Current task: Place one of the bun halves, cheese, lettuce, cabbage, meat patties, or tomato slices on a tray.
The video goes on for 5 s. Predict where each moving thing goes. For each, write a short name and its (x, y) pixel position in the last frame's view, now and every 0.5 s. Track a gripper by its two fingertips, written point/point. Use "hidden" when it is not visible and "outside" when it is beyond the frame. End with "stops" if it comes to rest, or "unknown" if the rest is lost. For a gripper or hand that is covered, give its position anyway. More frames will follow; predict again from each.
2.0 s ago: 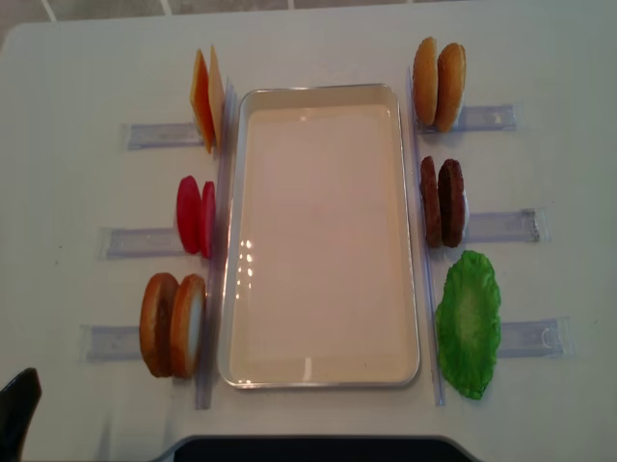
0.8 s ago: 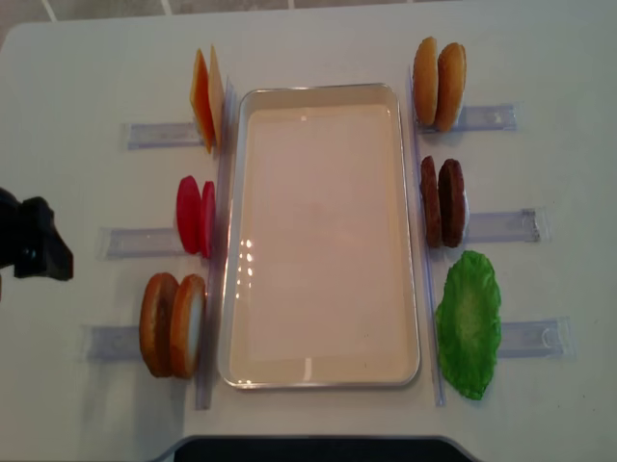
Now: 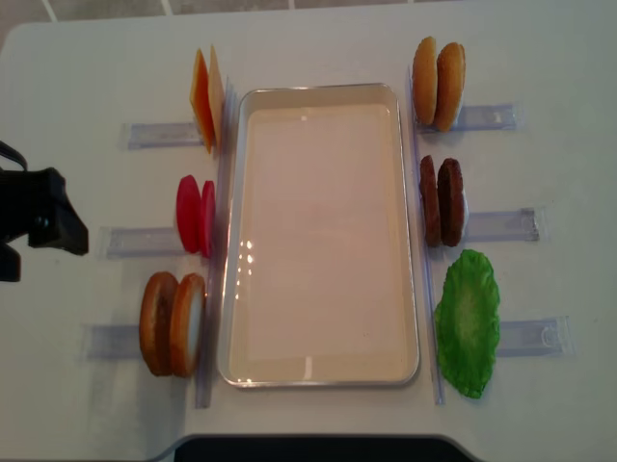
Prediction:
robot's left gripper: (1, 278)/(75, 248) (37, 285)/(113, 254) (102, 297)/(179, 275) (148, 290)/(221, 272) (163, 289)/(234, 272) (162, 301)/(235, 286) (150, 311)/(225, 301) (147, 310)/(221, 300) (153, 307)/(227, 297) (167, 307)/(240, 296) (170, 305)/(242, 294)

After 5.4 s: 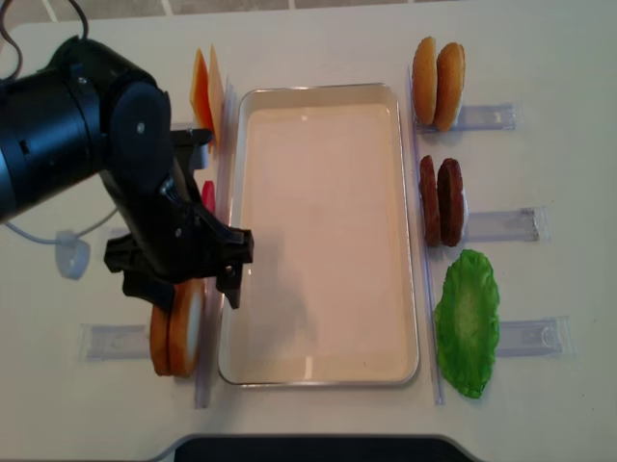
bun half with white cut face: (188, 325) (188, 325) (188, 325) (185, 325) (184, 325) (194, 311) (233, 281) (284, 259) (305, 243) (322, 251) (323, 266)
robot's left gripper: (168, 309)/(240, 299) (157, 333)/(230, 324) (145, 331)/(216, 325) (155, 326)/(188, 325) (163, 323)/(180, 323) (168, 309)/(184, 307) (225, 257)/(240, 253) (295, 228)/(309, 224) (292, 245)/(303, 241) (317, 254)/(326, 249) (319, 270)/(328, 264)

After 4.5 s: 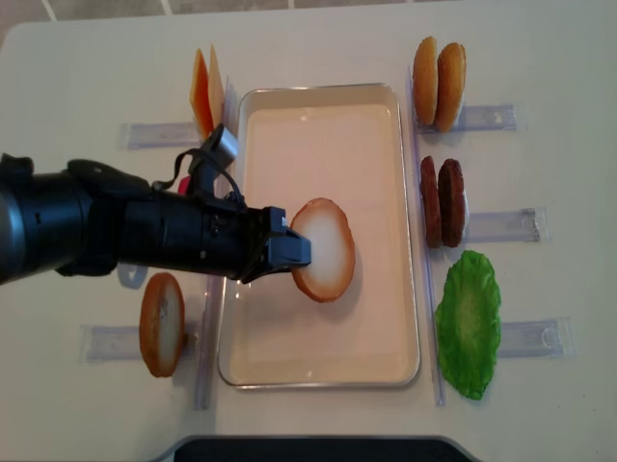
bun half with white cut face: (322, 250) (323, 266) (323, 265) (324, 264) (323, 269) (317, 282) (315, 287) stops
robot's left gripper: (316, 253)/(326, 248) (318, 269)/(328, 264) (321, 270)/(330, 265) (319, 267)/(328, 262) (315, 273)/(332, 263) (293, 313)/(336, 287) (273, 272)/(321, 249) (170, 214)/(229, 205) (20, 219)/(88, 217) outside/(63, 224) outside/(33, 294)

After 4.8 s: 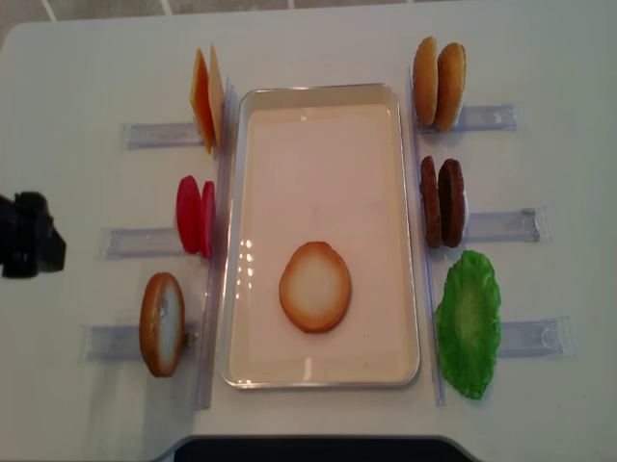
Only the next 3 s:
robot's left gripper: outside/(47, 262) outside/(14, 329) outside/(33, 361) outside/(10, 353) outside outside outside

